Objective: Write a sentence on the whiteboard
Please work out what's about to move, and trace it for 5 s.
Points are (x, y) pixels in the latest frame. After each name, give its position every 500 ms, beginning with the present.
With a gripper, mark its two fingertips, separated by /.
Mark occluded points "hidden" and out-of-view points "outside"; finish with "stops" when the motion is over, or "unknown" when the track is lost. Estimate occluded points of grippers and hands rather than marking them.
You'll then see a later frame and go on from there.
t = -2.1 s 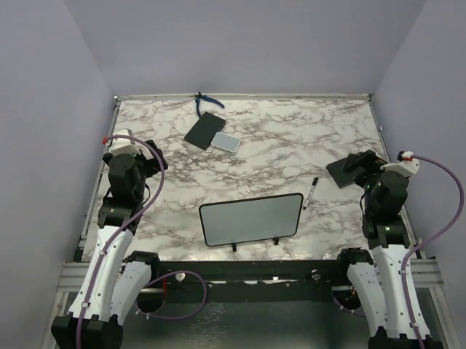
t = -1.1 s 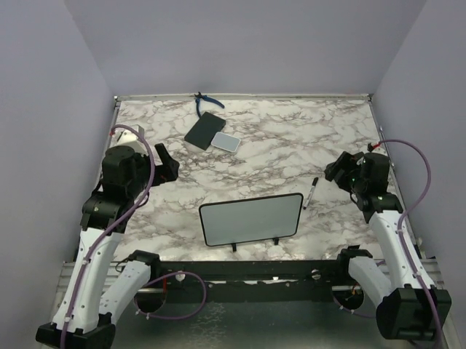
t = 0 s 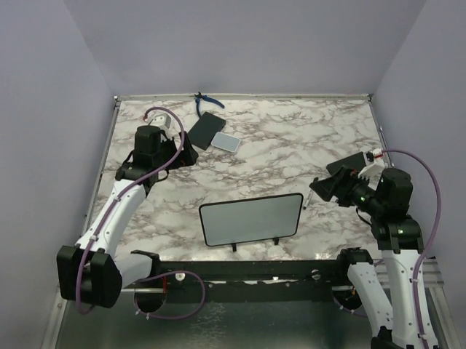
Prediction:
robot's left gripper: (174, 157)/(197, 154) (176, 167)/(198, 164) (185, 193)/(205, 191) (191, 204)/(210, 208) (197, 208)/(206, 212) (198, 208)/(201, 210) (197, 206)/(199, 206) (195, 204)/(197, 205) (188, 201)/(205, 207) (186, 214)/(203, 217) (191, 217)/(207, 217)
robot's right gripper: (311, 184)/(327, 187) (300, 197)/(312, 198) (297, 198)/(307, 196) (296, 198)/(302, 195) (293, 197)/(296, 195) (292, 196)/(294, 194) (291, 193)/(292, 192) (287, 188)/(289, 186) (290, 193)/(292, 192) (290, 198)/(302, 190) (290, 195)/(301, 189)

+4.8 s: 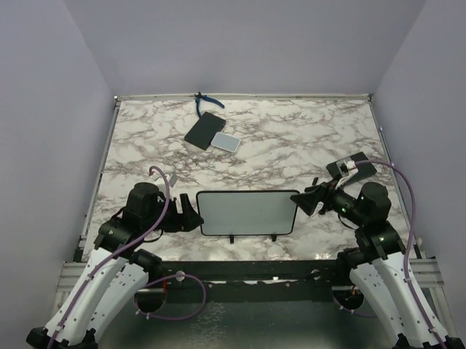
black-framed whiteboard: (248, 213) (248, 213) (251, 214) (251, 212) (249, 210) (248, 209) (248, 209) (248, 209) (248, 209) (245, 204) (242, 188)
robot's left gripper: (187, 220)/(203, 221) (195, 214)/(210, 213) (206, 217)/(223, 218) (202, 212)/(219, 213) (198, 207)/(214, 207) (201, 209)/(219, 209) (216, 233)/(230, 237) (219, 233)/(231, 235) (223, 234)/(227, 234) (224, 229)/(226, 229) (221, 211)/(222, 211)
robot's right gripper: (292, 196)/(304, 189) (287, 199)/(294, 193) (288, 199)/(293, 194) (289, 198)/(291, 196) (288, 197)/(289, 195) (286, 198)/(287, 196) (287, 197)/(288, 196) (287, 197)/(288, 196) (287, 197)/(288, 195) (285, 193)/(286, 191) (280, 178)/(281, 176)

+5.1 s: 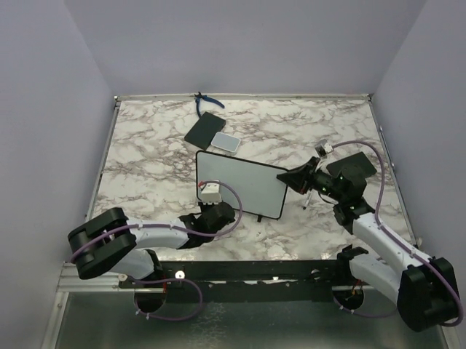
black-framed whiteboard: (241, 185) (240, 174) (232, 170) (235, 169) (236, 169) (236, 169) (237, 169) (238, 169) (241, 169) stops
robot's left gripper: (221, 208)/(222, 208) (223, 199)/(224, 199) (224, 198)/(225, 198) (224, 200)/(231, 200) (221, 206)/(237, 207) (190, 185)/(212, 182) (190, 175)/(212, 177) (192, 171)/(213, 175) (196, 171)/(217, 177) (200, 171)/(220, 177) (174, 161)/(199, 162)
robot's right gripper: (279, 174)/(280, 173) (276, 165)/(278, 163) (277, 170)/(289, 163) (280, 169)/(292, 162) (283, 170)/(295, 163) (288, 170)/(301, 166) (290, 169)/(304, 165) (291, 169)/(305, 164) (291, 170)/(305, 165) (292, 170)/(306, 166) (311, 170)/(322, 175)

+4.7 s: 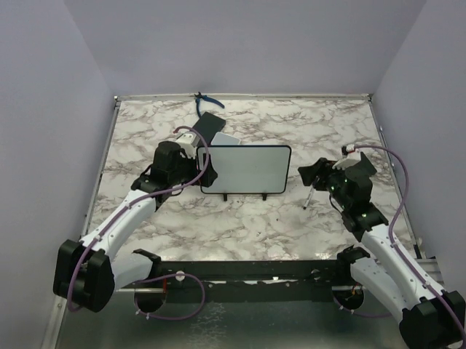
white marker pen: (310, 194) (310, 194) (310, 194) (310, 194) (299, 208) (290, 221) (284, 232) (278, 243) (273, 245) (269, 241) (264, 233)
robot's left gripper: (194, 169)/(216, 174) (170, 161)/(196, 162) (168, 163)/(194, 164) (168, 164)/(194, 165) (195, 171)/(219, 183) (252, 203)/(259, 232) (259, 226)/(260, 253) (259, 233)/(260, 247) (258, 234)/(258, 242) (253, 242)/(253, 244) (247, 235)/(248, 237)
robot's right gripper: (300, 167)/(315, 169) (310, 177)/(320, 181) (308, 194)/(316, 197) (308, 196)/(311, 197) (307, 202)/(307, 202) (285, 231)/(286, 231) (275, 244)/(275, 244) (273, 246)/(273, 247) (273, 247)/(273, 247) (267, 228)/(275, 229) (280, 214)/(289, 211)

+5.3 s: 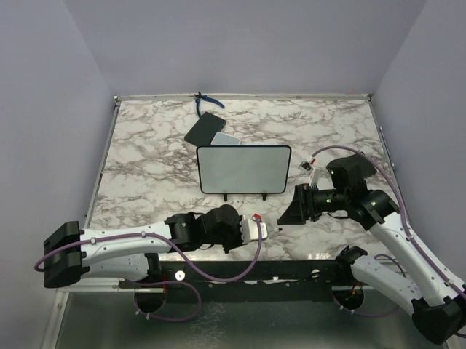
white marker pen: (264, 232) (264, 231) hidden hidden hidden hidden hidden (275, 228) (281, 229) (287, 229) (293, 229)
robot's left gripper: (248, 239)/(249, 241) (250, 239)/(250, 241) (250, 238)/(250, 240) (250, 239)/(250, 241) (250, 239)/(250, 241) (254, 234)/(254, 236) (260, 231)/(261, 233) (264, 230)/(264, 232) (268, 230)/(268, 232) (250, 237)/(251, 239) (248, 235)/(248, 237)
robot's right gripper: (278, 222)/(286, 219) (268, 231)/(273, 229) (263, 235)/(267, 233) (262, 233)/(265, 232) (263, 232)/(264, 232) (267, 227)/(268, 227) (274, 226)/(275, 225) (279, 226)/(279, 225) (283, 226)/(284, 226) (293, 225)/(294, 224) (297, 228)/(298, 227)

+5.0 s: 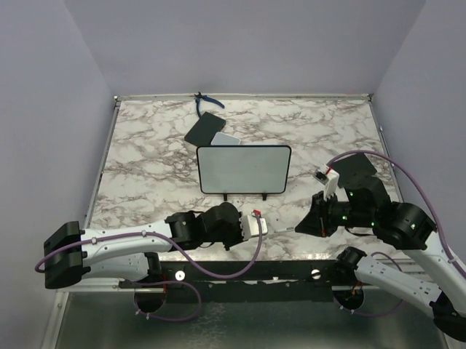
white marker pen: (293, 229) (302, 215) (307, 210) (308, 208) (308, 208) (307, 208) (296, 203) (267, 192) (237, 181) (222, 167) (216, 164)
robot's left gripper: (248, 235)/(248, 237) (249, 229)/(250, 231) (249, 230)/(250, 231) (246, 227)/(253, 235) (243, 218)/(259, 236) (230, 182)/(251, 197) (191, 152)/(213, 158) (171, 139)/(193, 139) (182, 143)/(199, 144) (191, 143)/(203, 144) (198, 144)/(205, 145)
robot's right gripper: (297, 228)/(298, 227) (303, 213)/(305, 213) (305, 208)/(307, 208) (305, 206)/(307, 206) (305, 205)/(307, 204) (304, 204)/(305, 204) (296, 203)/(298, 203) (274, 188)/(275, 187) (237, 180)/(239, 179) (221, 166)/(222, 165) (215, 165)/(217, 164)

